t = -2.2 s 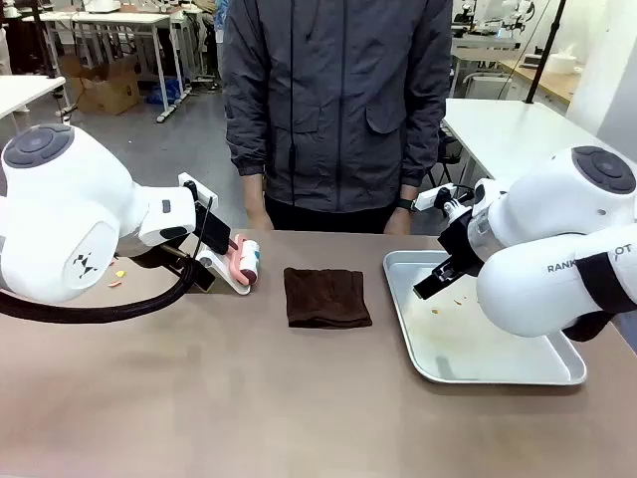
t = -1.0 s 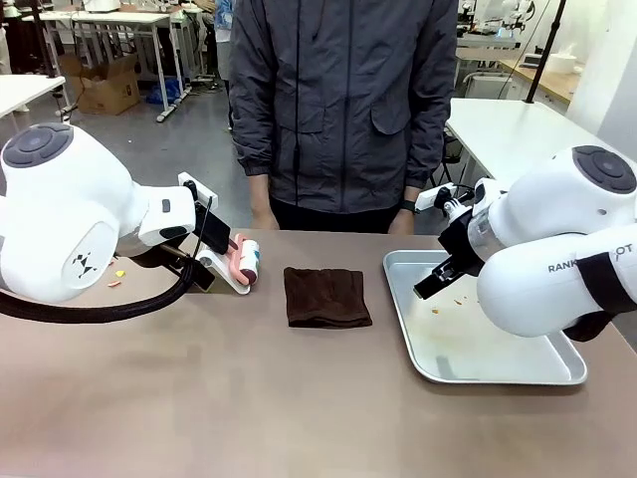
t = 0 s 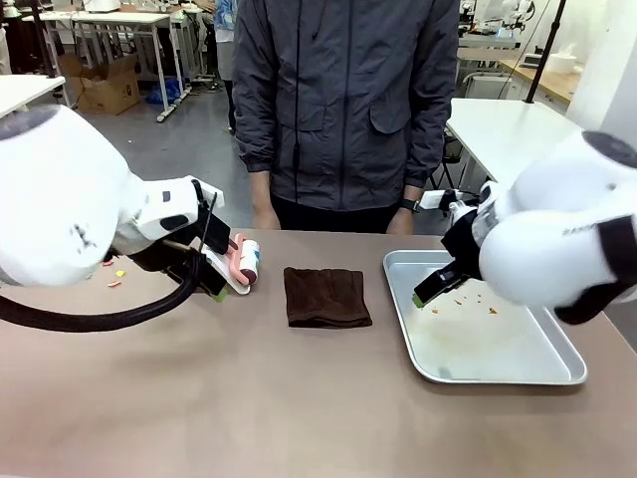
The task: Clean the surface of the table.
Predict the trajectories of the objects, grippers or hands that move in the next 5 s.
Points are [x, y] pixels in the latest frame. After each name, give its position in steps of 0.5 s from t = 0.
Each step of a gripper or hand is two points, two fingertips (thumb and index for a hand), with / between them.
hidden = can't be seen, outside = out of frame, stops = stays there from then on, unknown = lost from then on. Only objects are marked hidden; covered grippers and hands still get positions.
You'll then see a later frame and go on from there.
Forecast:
robot's left gripper: [221, 298]/[186, 281] [160, 254]/[131, 260] [12, 226]/[9, 253] outside outside outside [63, 170]/[55, 206] [147, 174]/[121, 199] [189, 197]/[159, 217] [202, 207]/[171, 226] [201, 209]/[170, 227]
robot's right gripper: [452, 288]/[417, 302] [487, 292]/[465, 281] [588, 272]/[588, 240] outside outside [632, 290]/[632, 252] [555, 234]/[535, 207] [426, 227]/[386, 206] [375, 268]/[332, 255] [367, 287]/[326, 276] [368, 287]/[327, 276]

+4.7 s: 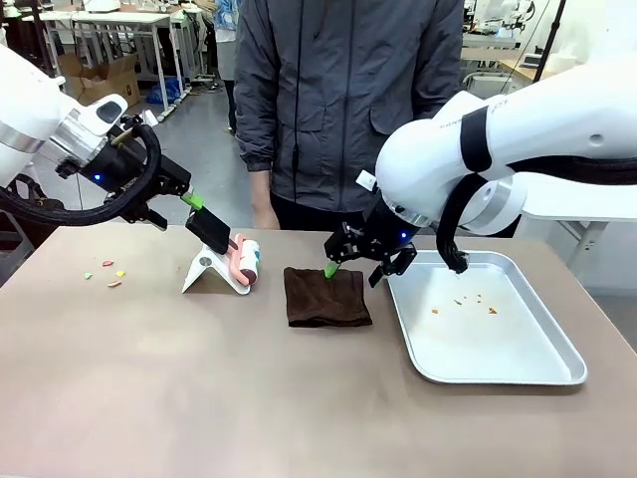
pink lint roller with black handle: [227, 245] [227, 245] [227, 245] [227, 245] [227, 245] [227, 245] [227, 245] [228, 243] [229, 241] [237, 222] [204, 212]
dark brown cloth: [326, 298] [326, 298] [326, 298] [326, 298] [326, 298] [326, 298] [325, 298] [324, 298] [322, 298] [320, 296] [330, 283]
robot's left gripper: [201, 208]/[170, 227] [202, 211]/[170, 229] [213, 211]/[183, 229] [218, 217]/[187, 234] [217, 219]/[187, 236] [216, 223]/[193, 236] [213, 228]/[200, 235] [210, 230]/[204, 233] [211, 228]/[205, 231] [214, 210]/[209, 215] [165, 200]/[163, 207]
robot's right gripper: [369, 285]/[328, 274] [368, 287]/[327, 276] [359, 286]/[319, 278] [362, 287]/[321, 283] [366, 293]/[325, 288] [360, 298]/[329, 294] [350, 297]/[333, 294] [339, 296]/[334, 295] [338, 296]/[334, 295] [330, 284]/[326, 283] [331, 263]/[329, 259]

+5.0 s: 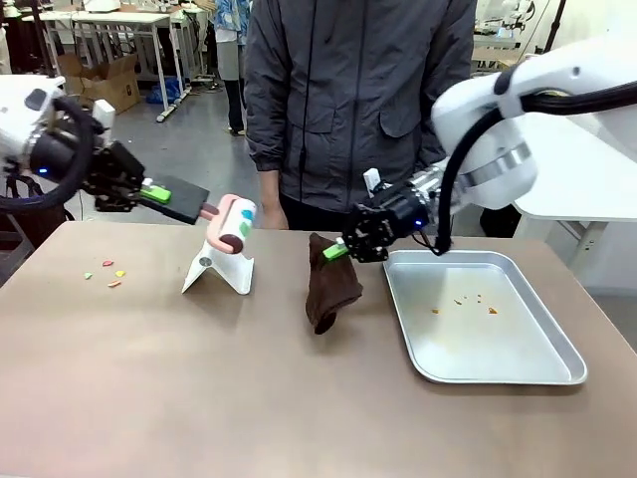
pink lint roller with black handle: [204, 212] [111, 216] [35, 231] [4, 242] [3, 243] [3, 243] [3, 243] [3, 243] [3, 243] [6, 241] [10, 238]
dark brown cloth: [330, 283] [398, 290] [479, 281] [553, 271] [569, 270] stops
hand on the left: [288, 234]/[280, 247] [287, 235]/[279, 248] [286, 235]/[278, 248] [286, 235]/[278, 248] [285, 233]/[277, 246] [285, 231]/[277, 244] [234, 185]/[227, 186] [199, 180]/[167, 197] [193, 181]/[153, 198] stops
robot's left gripper: [165, 200]/[163, 207] [66, 209]/[68, 217] outside outside outside outside outside outside outside outside outside
robot's right gripper: [331, 263]/[329, 259] [400, 273]/[400, 269] [484, 256]/[485, 251] [569, 248]/[571, 244] [584, 248]/[586, 244] stops

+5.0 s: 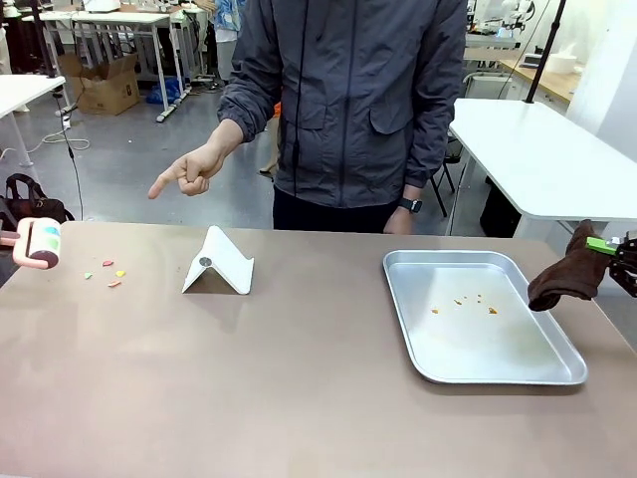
pink lint roller with black handle: [10, 238] [25, 254] [36, 261] [57, 260] [85, 256] [90, 232] [44, 218] [3, 253] [4, 267] stops
green paper scrap: [88, 276] [88, 276] [88, 276] hidden hidden hidden hidden hidden [29, 270] stops
red paper scrap: [108, 263] [108, 263] [108, 263] [112, 262] [135, 258] [148, 256] hidden hidden hidden hidden hidden
hand on the left: [189, 180]/[149, 197] [187, 181]/[147, 198] [187, 185]/[151, 203] [200, 195]/[178, 214] [224, 221]/[212, 236] [242, 238]/[235, 250] [245, 236]/[238, 250] [266, 233]/[258, 247] [297, 234]/[290, 248] [288, 234]/[280, 248] [279, 234]/[271, 248]
hand on the right: [383, 238]/[390, 251] [382, 237]/[389, 250] [378, 237]/[385, 250] [371, 238]/[378, 251] [370, 235]/[378, 248] [371, 236]/[379, 249] [376, 238]/[383, 251] [388, 240]/[395, 253] [401, 241]/[408, 254] [395, 241]/[402, 254] [389, 241]/[396, 254]
robot's left gripper: outside outside outside [23, 255]/[19, 260] [58, 252]/[53, 257] [77, 236]/[73, 242] outside outside stops

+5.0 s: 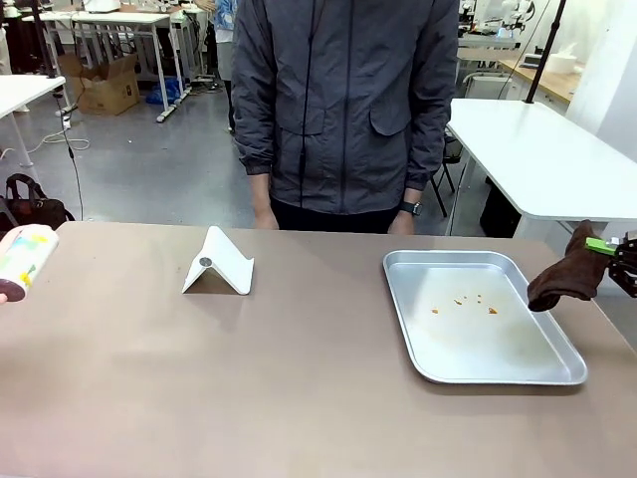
dark brown cloth: [570, 270] [542, 265] [521, 264] [511, 280] [491, 292] [478, 298] [469, 302] [460, 307] [464, 298] [477, 280] [513, 262]
robot's right gripper: [582, 249]/[584, 244] [550, 239]/[550, 235] [524, 246]/[522, 244] [509, 271]/[506, 270] [475, 287]/[473, 286] [448, 299]/[446, 298] [426, 312]/[424, 311] [442, 316]/[440, 315] [478, 303]/[476, 302] [478, 276]/[476, 273] [517, 235]/[518, 230]

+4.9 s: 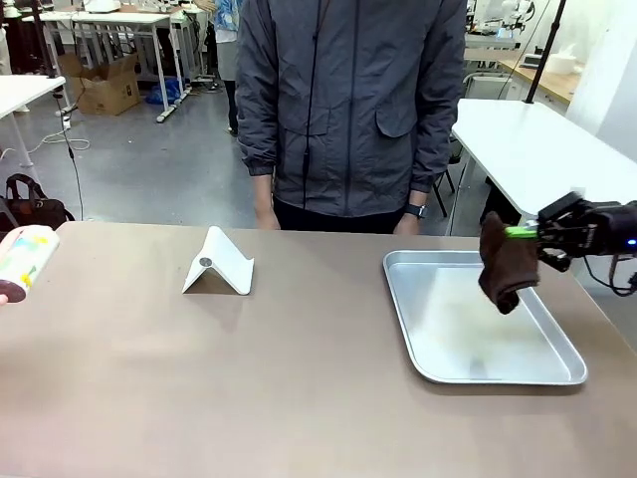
pink lint roller with black handle: [5, 266] [5, 266] [5, 266] [5, 266] [5, 266] [5, 266] [34, 230] [94, 219] [158, 216] [223, 214] [238, 218]
dark brown cloth: [509, 262] [531, 260] [549, 259] [549, 259] [549, 259] [548, 259] [493, 223] [440, 234] [391, 258] [342, 283] [338, 294]
green paper scrap: [32, 269] [32, 269] [32, 269] [32, 269] [32, 269] [32, 269] [81, 248] hidden hidden hidden hidden
robot's left gripper: outside outside outside outside outside outside outside [93, 154]/[89, 164] [185, 184]/[176, 190] [215, 193]/[207, 198] [224, 199]/[216, 202]
robot's right gripper: [503, 241]/[504, 236] [560, 232]/[562, 227] [557, 234]/[558, 229] [557, 234]/[558, 229] [557, 234]/[558, 229] [556, 234]/[558, 229] [493, 192]/[494, 187] [356, 200]/[354, 195] [315, 250]/[312, 246] [331, 265]/[328, 263] [346, 277]/[343, 274]

